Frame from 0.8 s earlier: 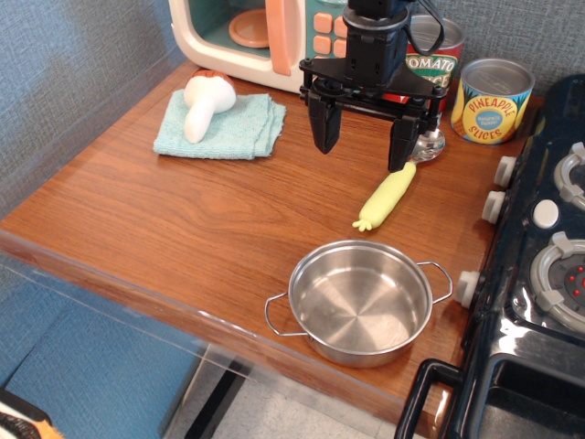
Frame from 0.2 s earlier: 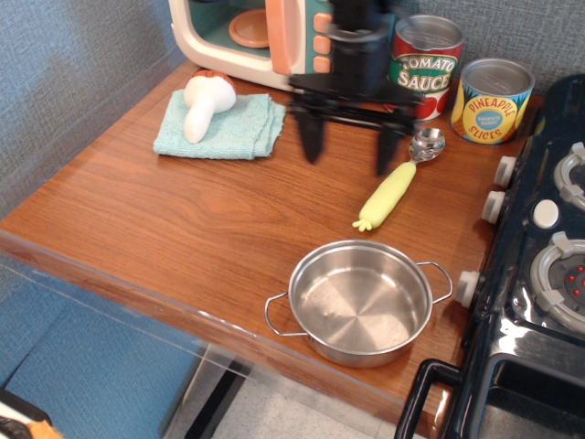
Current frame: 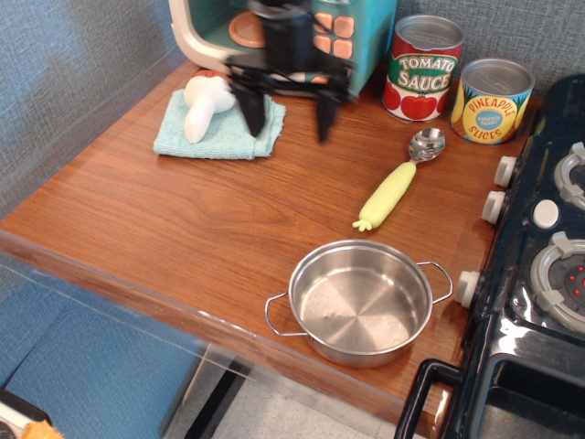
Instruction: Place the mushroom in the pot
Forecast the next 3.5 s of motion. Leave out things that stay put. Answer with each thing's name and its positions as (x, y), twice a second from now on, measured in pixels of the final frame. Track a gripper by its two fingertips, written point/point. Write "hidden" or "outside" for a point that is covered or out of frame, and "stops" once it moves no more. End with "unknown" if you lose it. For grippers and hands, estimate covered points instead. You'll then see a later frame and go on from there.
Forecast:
plush mushroom with red-brown cap: (207, 103) (207, 103) (207, 103) (224, 88) (303, 136) (360, 192) (395, 241) (423, 280)
black robot gripper: (256, 135)/(323, 142) (219, 135)/(274, 139) (182, 134)/(225, 137) (203, 116)/(231, 121) (269, 164)/(297, 176) (303, 192)/(346, 210) (310, 196)/(376, 217) (316, 198)/(400, 222)

